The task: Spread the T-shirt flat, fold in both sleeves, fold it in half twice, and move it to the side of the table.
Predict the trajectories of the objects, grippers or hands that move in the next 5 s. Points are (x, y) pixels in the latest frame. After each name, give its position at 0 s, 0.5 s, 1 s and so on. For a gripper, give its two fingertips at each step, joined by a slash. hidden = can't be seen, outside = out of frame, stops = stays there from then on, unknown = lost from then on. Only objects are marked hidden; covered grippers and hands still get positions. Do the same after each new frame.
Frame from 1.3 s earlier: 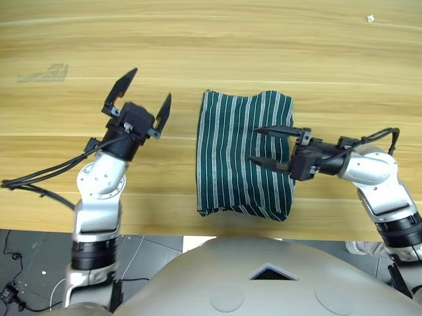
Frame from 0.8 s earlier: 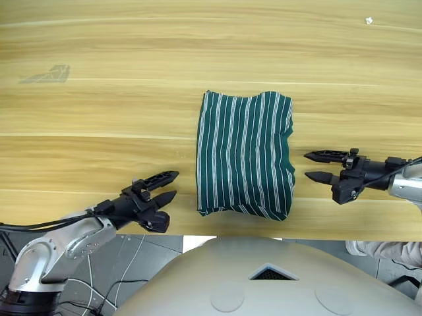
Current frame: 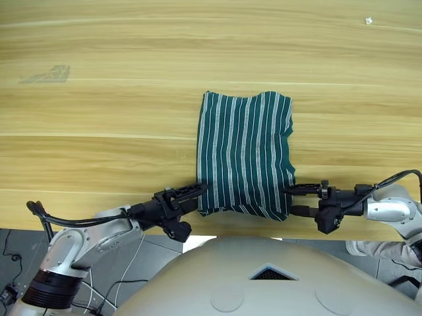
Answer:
green striped T-shirt: (245, 155) (245, 156) (241, 155) (239, 180) (239, 165) (239, 149) (239, 140) (239, 140) (239, 139) (285, 117) (327, 114)
left gripper: (204, 202)/(208, 186) (209, 198)/(212, 196) (196, 199)/(198, 196) (191, 236)/(191, 232) (179, 173)/(185, 177) (166, 110)/(179, 122) (133, 64)/(156, 75) (69, 44)/(111, 42) (72, 52)/(113, 48) (76, 61)/(114, 53) (99, 56)/(137, 52)
right gripper: (282, 190)/(285, 209) (275, 196)/(278, 198) (286, 190)/(288, 195) (295, 203)/(296, 209) (288, 163)/(291, 160) (281, 123)/(287, 110) (262, 100)/(268, 94) (226, 102)/(229, 128) (217, 96)/(218, 125) (293, 68)/(279, 97) (312, 52)/(313, 71)

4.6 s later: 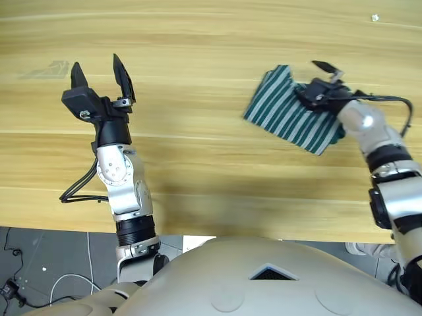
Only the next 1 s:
green striped T-shirt: (297, 112) (335, 115) (373, 118)
left gripper: (76, 62)/(114, 53) (104, 54)/(143, 52) (132, 47)/(171, 51)
right gripper: (312, 61)/(294, 90) (312, 50)/(318, 66) (313, 39)/(342, 42)

